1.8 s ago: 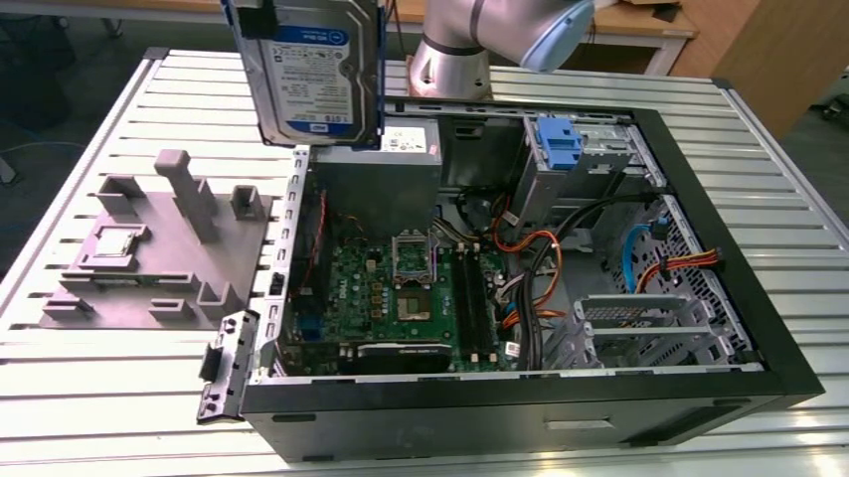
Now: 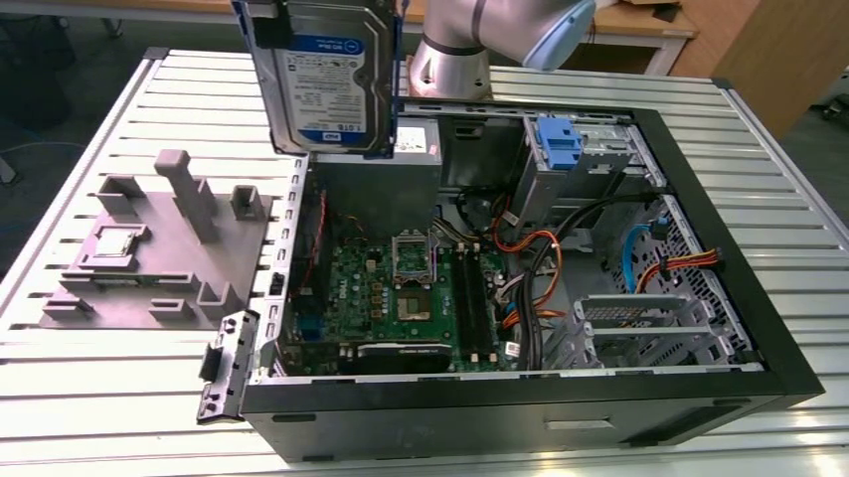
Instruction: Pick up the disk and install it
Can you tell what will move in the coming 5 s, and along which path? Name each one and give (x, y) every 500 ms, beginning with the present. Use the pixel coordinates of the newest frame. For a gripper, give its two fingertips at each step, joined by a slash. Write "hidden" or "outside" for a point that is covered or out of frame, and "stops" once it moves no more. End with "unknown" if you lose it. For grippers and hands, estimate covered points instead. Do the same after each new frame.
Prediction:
hard disk in blue caddy: (328, 76) (330, 76) (333, 76) (336, 77) (342, 77) (351, 77) (360, 78) (365, 79) (368, 81) (372, 84) (380, 85)
gripper: (281, 24)/(274, 45) (289, 25)/(283, 46) (290, 25)/(283, 46) (290, 25)/(284, 46) (295, 25)/(289, 46) (305, 26)/(299, 46) (317, 27)/(312, 47) (323, 27)/(318, 48) (323, 30)/(319, 51) (325, 34)/(320, 55) (339, 35)/(335, 56)

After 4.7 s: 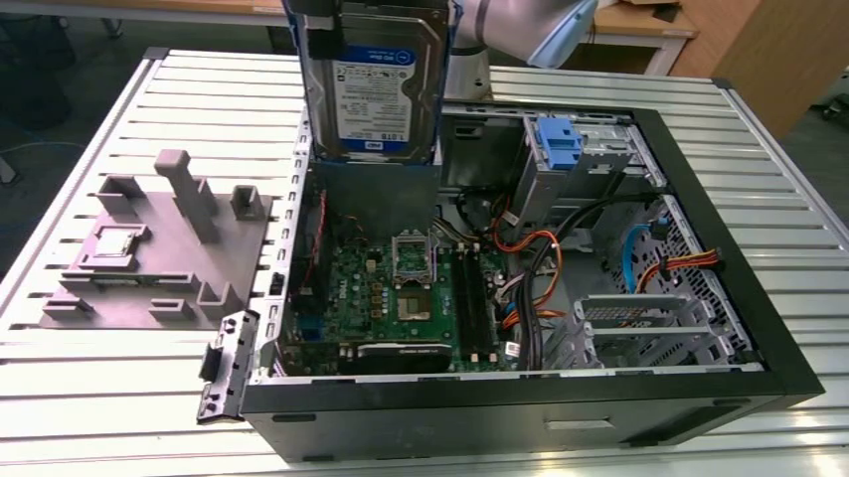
hard disk in blue caddy: (374, 85) (383, 85) (393, 86) (405, 86) (405, 88) (405, 90) (415, 93) (430, 94) (445, 95) (451, 96) (452, 98)
gripper: (330, 34)/(326, 55) (343, 35)/(339, 56) (350, 36)/(346, 57) (362, 37)/(359, 58) (362, 38)/(359, 59) (361, 41)/(359, 62) (368, 44)/(365, 65) (390, 45)/(389, 67) (408, 46)/(407, 68) stops

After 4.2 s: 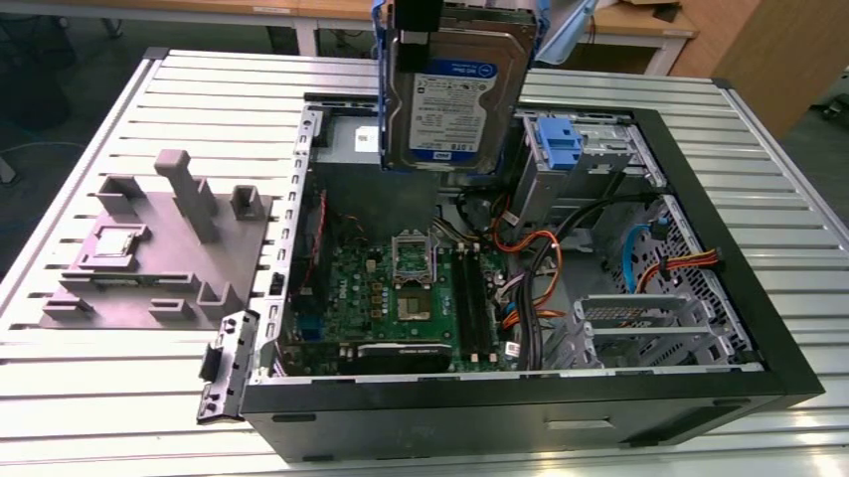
hard disk in blue caddy: (451, 95) (451, 97) (452, 99) (452, 100) (452, 102) (453, 106) (454, 113) (456, 123) (464, 127) (479, 130) (503, 132)
gripper: (410, 47)/(410, 68) (410, 47)/(410, 68) (410, 47)/(410, 68) (411, 48)/(410, 69) (411, 52)/(410, 74) (411, 57)/(411, 80) (412, 65)/(411, 88) (412, 74)/(412, 98) (413, 79)/(412, 105) (432, 81)/(433, 106) (460, 83)/(462, 108)

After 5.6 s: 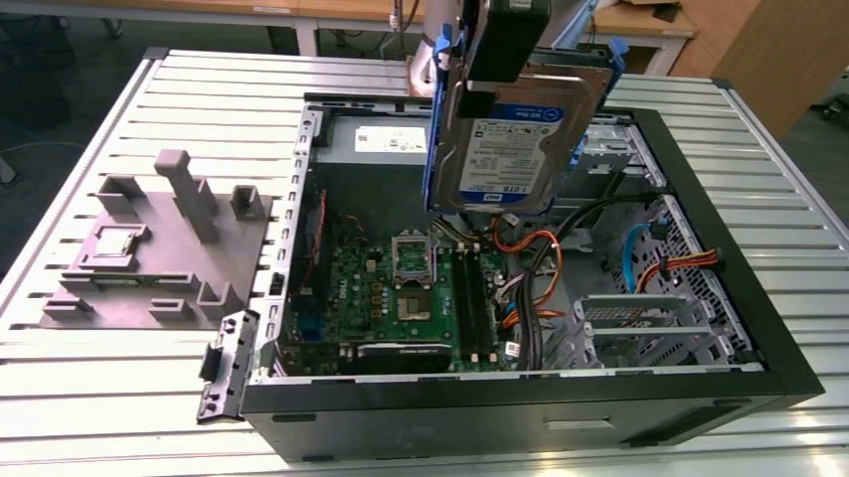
hard disk in blue caddy: (511, 136) (514, 149) (520, 157) (530, 162) (540, 165) (545, 170) (549, 174) (553, 178) (558, 179) stops
gripper: (467, 87)/(470, 113) (469, 99)/(472, 126) (472, 108)/(474, 137) (486, 112)/(489, 140) (499, 113)/(504, 142) (501, 119)/(506, 148) (502, 126)/(508, 155) (507, 128)/(514, 158) (512, 133)/(518, 163) stops

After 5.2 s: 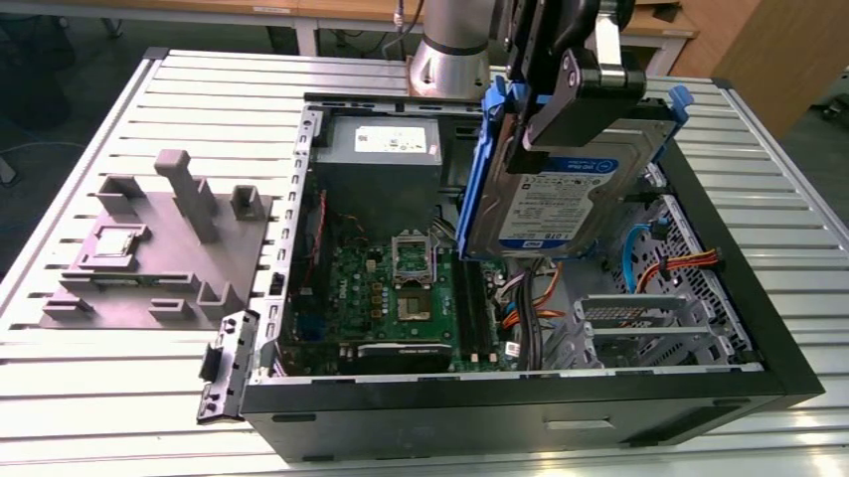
hard disk in blue caddy: (560, 183) (566, 184) (572, 186) (578, 188) (581, 190) (582, 191) (583, 193) (584, 195) (585, 197) stops
gripper: (512, 135)/(519, 165) (512, 136)/(519, 167) (518, 138)/(525, 169) (532, 139)/(539, 170) (534, 141)/(542, 172) (534, 142)/(543, 173) (535, 144)/(543, 175) (536, 146)/(544, 177) stops

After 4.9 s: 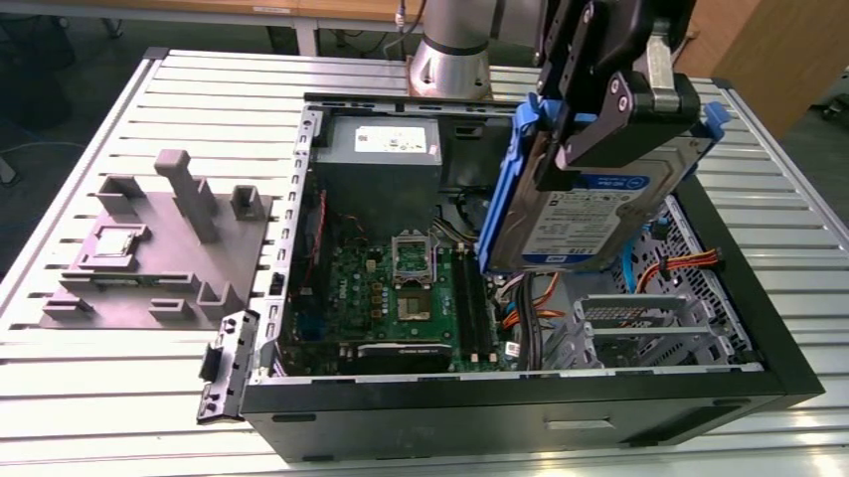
hard disk in blue caddy: (589, 199) (594, 199) (599, 199) (605, 199) (610, 199) (619, 202) (629, 208) (640, 213) (651, 218) (662, 223) (677, 228)
gripper: (539, 150)/(548, 182) (545, 150)/(554, 182) (552, 150)/(562, 182) (559, 150)/(568, 182) (564, 150)/(574, 182) (569, 154)/(579, 186) (583, 161)/(594, 194) (595, 167)/(607, 200) (606, 172)/(619, 205) (617, 179)/(631, 212) (631, 184)/(645, 216)

